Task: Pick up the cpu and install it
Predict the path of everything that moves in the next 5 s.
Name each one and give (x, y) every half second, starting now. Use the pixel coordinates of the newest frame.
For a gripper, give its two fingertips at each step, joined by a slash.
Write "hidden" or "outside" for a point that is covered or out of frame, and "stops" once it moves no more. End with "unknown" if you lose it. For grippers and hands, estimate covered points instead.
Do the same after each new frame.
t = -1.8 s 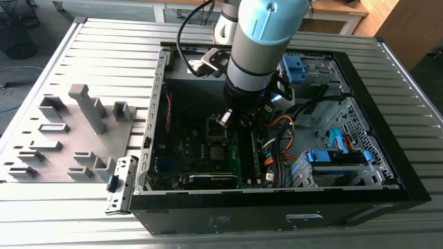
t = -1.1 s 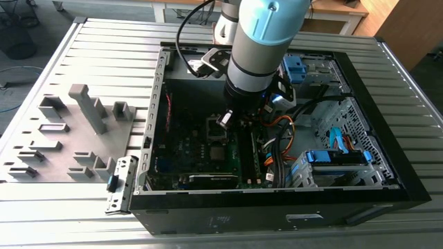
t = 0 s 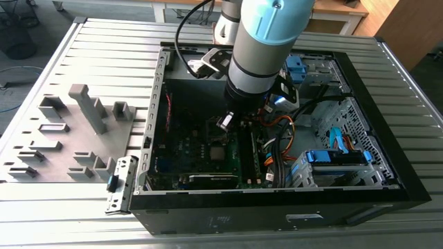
metal CPU socket load plate: (217, 131) (217, 133) (217, 137) (217, 141) (217, 147) (217, 153) stops
gripper: (235, 128)/(235, 128) (236, 129)/(236, 129) (236, 132)/(236, 132) (236, 135)/(236, 135) (237, 137)/(237, 137) (241, 137)/(241, 137) (241, 137)/(241, 138) (241, 138)/(241, 138) (242, 142)/(242, 142) stops

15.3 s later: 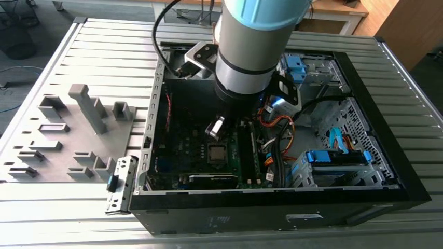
gripper: (229, 135)/(229, 135) (230, 132)/(230, 132) (230, 131)/(230, 131) (229, 129)/(229, 129) (230, 127)/(230, 127) (231, 126)/(231, 126) (232, 125)/(232, 125) (235, 124)/(234, 124) stops

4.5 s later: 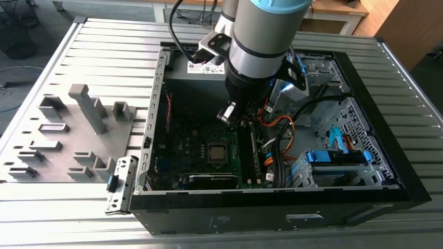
gripper: (238, 122)/(238, 122) (238, 122)/(238, 122) (238, 122)/(238, 122) (237, 122)/(237, 122) (237, 122)/(237, 122) (237, 123)/(237, 123) (237, 125)/(237, 125) (236, 127)/(236, 127) (235, 130)/(235, 130) (235, 133)/(235, 133) (234, 135)/(234, 135)

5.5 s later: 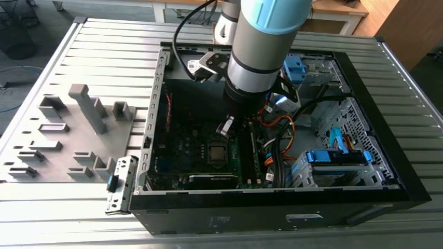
gripper: (234, 136)/(234, 136) (234, 137)/(234, 137) (234, 139)/(234, 139) (234, 141)/(234, 141) (234, 142)/(234, 142) (234, 143)/(234, 143) stops

